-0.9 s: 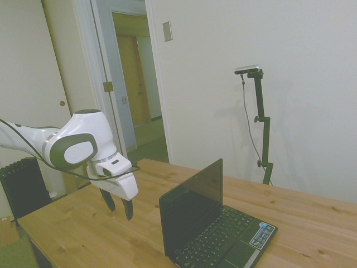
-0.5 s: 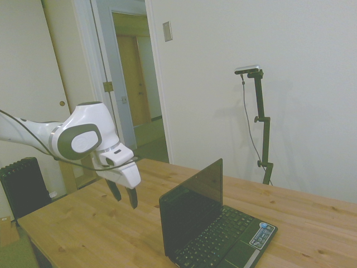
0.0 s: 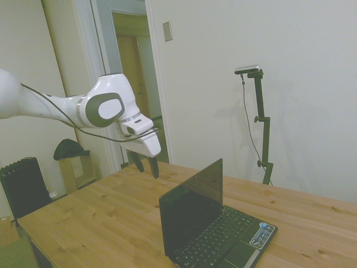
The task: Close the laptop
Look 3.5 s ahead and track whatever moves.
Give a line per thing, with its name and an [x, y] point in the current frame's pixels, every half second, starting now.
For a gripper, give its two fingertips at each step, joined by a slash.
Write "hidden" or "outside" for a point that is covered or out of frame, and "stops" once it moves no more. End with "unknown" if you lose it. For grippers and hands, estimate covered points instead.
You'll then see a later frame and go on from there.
black laptop: [210, 226] [210, 226] [210, 226] [212, 227] [216, 230] [219, 232] [221, 239] [223, 245]
gripper: [157, 177]/[144, 171] [183, 175]/[169, 168] [189, 176]/[176, 169] [186, 174]/[179, 170] [185, 178]/[183, 177] [201, 199]/[201, 199] [233, 250]/[233, 250] [227, 229]/[227, 229]

